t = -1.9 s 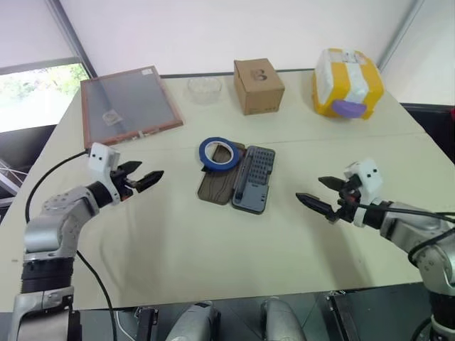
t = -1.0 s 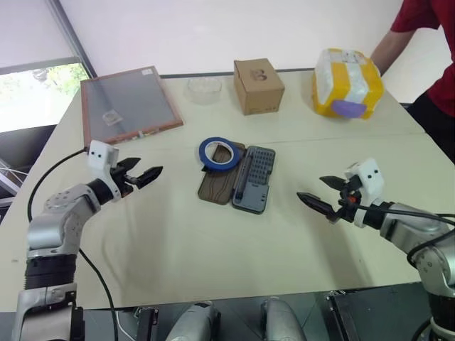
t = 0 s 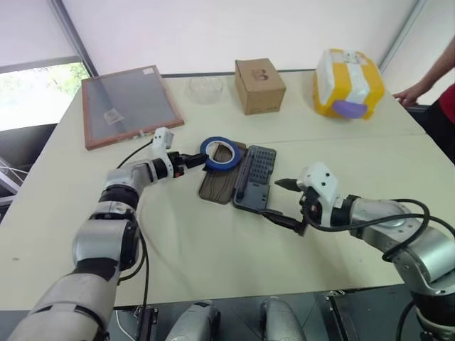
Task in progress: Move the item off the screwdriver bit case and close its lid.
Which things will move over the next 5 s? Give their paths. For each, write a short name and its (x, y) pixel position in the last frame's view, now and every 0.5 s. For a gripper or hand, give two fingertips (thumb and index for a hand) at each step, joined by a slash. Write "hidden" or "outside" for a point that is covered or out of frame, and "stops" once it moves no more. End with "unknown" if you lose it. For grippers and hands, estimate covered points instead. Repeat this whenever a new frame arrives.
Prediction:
blue tape roll: (219, 153) (222, 145) (206, 135) (112, 154) (82, 171) (87, 178) (81, 184) (78, 186) (82, 184) (86, 181) (85, 182)
gray screwdriver bit case: (237, 176) (237, 176) (233, 175) (235, 175) (235, 175) (238, 175) (233, 175) (231, 177) (233, 182) (234, 188) (235, 215)
thin coiled cable: hidden (434, 108) (422, 105) (413, 105) (411, 103) (416, 103) (410, 90) (408, 84) (412, 84) (419, 86) (420, 90)
left gripper: (205, 156)/(209, 156) (211, 149)/(214, 146) (196, 141)/(200, 135) (106, 164)/(105, 157) (79, 169)/(83, 162) (38, 197)/(67, 199) (131, 172)/(157, 181) (198, 172)/(207, 177) (195, 183)/(199, 180) (199, 170)/(202, 167) (212, 179)/(215, 178)
right gripper: (274, 183)/(257, 211) (275, 183)/(258, 209) (274, 184)/(256, 210) (273, 179)/(257, 204) (268, 178)/(253, 204) (272, 179)/(258, 205) (297, 173)/(278, 198) (307, 174)/(285, 198) (307, 178)/(285, 201) (313, 194)/(294, 219) (313, 200)/(296, 227)
human hand: (399, 102)/(392, 96) (437, 99)/(430, 96) (431, 97)/(423, 93) (420, 97)/(411, 94) (416, 96)/(405, 94) (421, 97)/(410, 95) (412, 86)/(400, 85) (408, 81)/(396, 81) (412, 81)/(400, 80) (417, 82)/(407, 81) (422, 83)/(412, 82)

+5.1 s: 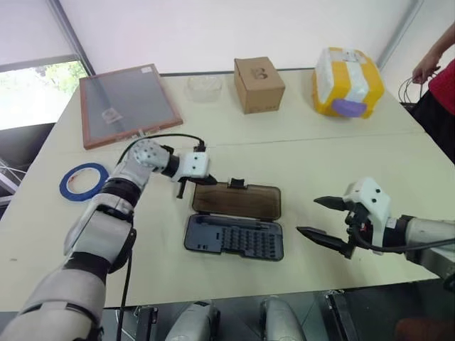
blue tape roll: (85, 182) (82, 183) (79, 184) (85, 182) (84, 183) (82, 187) (80, 192) (79, 194) (73, 191) stops
gray screwdriver bit case: (235, 221) (233, 217) (231, 214) (234, 211) (234, 212) (230, 214) (226, 215) (225, 212) (220, 215) (218, 212) (219, 210)
thin coiled cable: (420, 92) (410, 88) (400, 85) (407, 86) (417, 83) (409, 70) (402, 58) (401, 53) (410, 48) (424, 47) (445, 42)
left gripper: (215, 183)/(218, 182) (207, 181)/(212, 186) (199, 179)/(207, 190) (202, 198)/(206, 204) (201, 230)/(203, 232) (199, 229)/(201, 230) (196, 227)/(198, 229) (197, 222)/(199, 224) (186, 218)/(188, 220) (175, 173)/(177, 175) (186, 177)/(188, 179)
right gripper: (313, 200)/(296, 228) (311, 189)/(293, 215) (308, 177)/(290, 203) (303, 161)/(283, 183) (280, 154)/(263, 171) (266, 166)/(257, 178) (252, 178)/(251, 185) (248, 175)/(250, 179) (246, 178)/(248, 181) (240, 173)/(242, 176) (250, 156)/(251, 191)
human hand: (422, 83)/(413, 82) (412, 79)/(403, 78) (402, 75)/(392, 74) (406, 75)/(396, 75) (413, 74)/(400, 76) (402, 67)/(390, 70) (392, 60)/(380, 64) (384, 59)/(372, 61) (394, 48)/(384, 52) (417, 28)/(407, 31) (437, 32)/(429, 32)

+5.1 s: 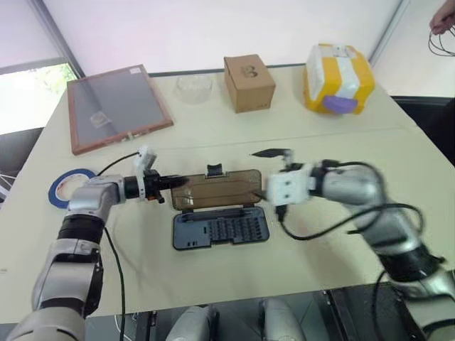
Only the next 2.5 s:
blue tape roll: (74, 188) (75, 187) (80, 182) (80, 182) (86, 181) (96, 178)
gray screwdriver bit case: (220, 210) (222, 226) (224, 225) (224, 223) (228, 220) (232, 220)
thin coiled cable: (448, 41) (443, 49) (434, 47) (426, 48) (428, 52) (435, 58)
left gripper: (187, 178)/(189, 180) (195, 229)/(197, 232) (219, 184)/(220, 186) (225, 198)/(227, 200) (231, 200)/(233, 202) (238, 192)/(240, 194)
right gripper: (251, 154)/(252, 193) (318, 169)/(306, 205) (238, 240)/(237, 245) (221, 239)/(220, 243) (226, 236)/(226, 240) (234, 248)/(234, 252)
human hand: (439, 32)/(432, 33) (427, 55)/(415, 56) (423, 59)/(411, 61) (416, 59)/(406, 62) (419, 62)/(408, 65) (428, 65)/(417, 67)

